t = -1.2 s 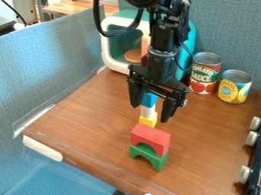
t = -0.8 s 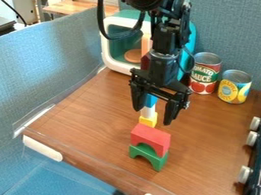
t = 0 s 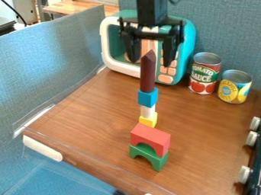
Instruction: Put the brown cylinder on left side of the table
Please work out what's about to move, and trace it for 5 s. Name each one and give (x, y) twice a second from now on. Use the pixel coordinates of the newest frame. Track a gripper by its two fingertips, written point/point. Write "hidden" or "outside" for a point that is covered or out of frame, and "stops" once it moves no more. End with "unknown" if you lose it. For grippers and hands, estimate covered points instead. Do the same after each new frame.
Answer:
brown pointed cylinder: (148, 72) (148, 72) (148, 72) (148, 72) (148, 71) (139, 66) (125, 60) (108, 89) (97, 107) (96, 111) (96, 112)
black robot gripper: (134, 62)/(166, 66) (127, 37)/(160, 42) (129, 55)/(160, 59) (133, 66)/(159, 68) (136, 67)/(157, 69) (129, 63)/(147, 64) (114, 56)/(131, 56) (97, 85)/(115, 86) (86, 105)/(104, 107) (82, 111)/(103, 113) (85, 97)/(109, 100)

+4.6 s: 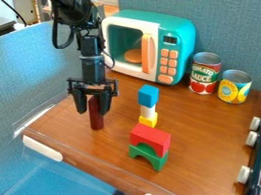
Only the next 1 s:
black robot gripper: (82, 113)/(103, 114) (86, 93)/(111, 97) (91, 73)/(118, 79)

